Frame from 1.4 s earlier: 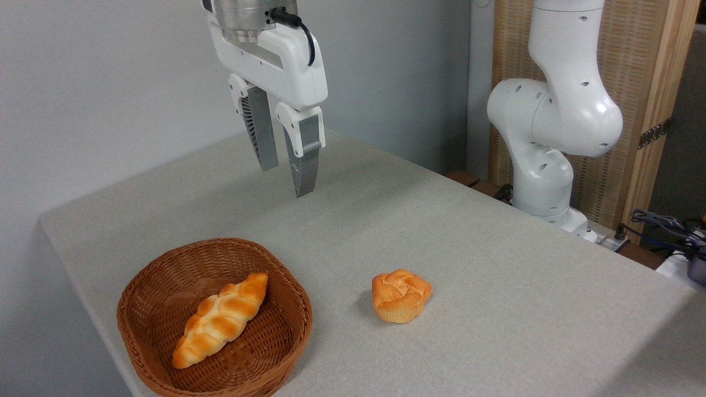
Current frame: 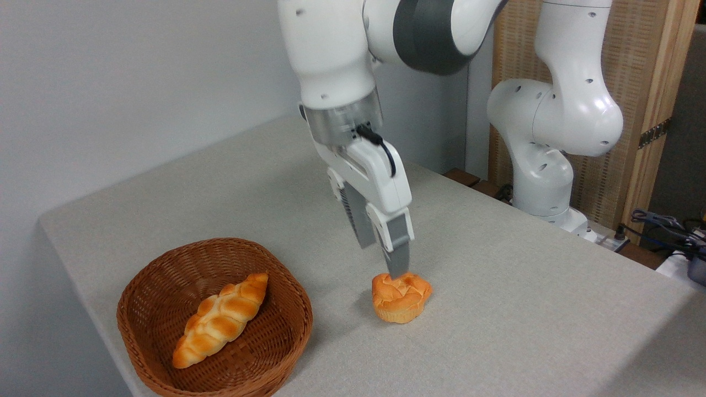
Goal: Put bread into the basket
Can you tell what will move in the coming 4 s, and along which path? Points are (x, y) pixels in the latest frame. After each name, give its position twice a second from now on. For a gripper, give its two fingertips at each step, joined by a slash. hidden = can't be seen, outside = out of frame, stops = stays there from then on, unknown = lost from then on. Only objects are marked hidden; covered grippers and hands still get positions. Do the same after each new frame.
round orange bread bun: (400, 296) (400, 296) (400, 295) (402, 297) (362, 275) (271, 292) (226, 343) (225, 362) (225, 362)
robot gripper: (367, 246)/(398, 276) (389, 268)/(417, 299) (394, 282)/(420, 311) (397, 289)/(414, 307) (357, 263)/(371, 277) (264, 276)/(281, 294) (216, 294)/(243, 323) (231, 265)/(266, 298) (261, 218)/(301, 248)

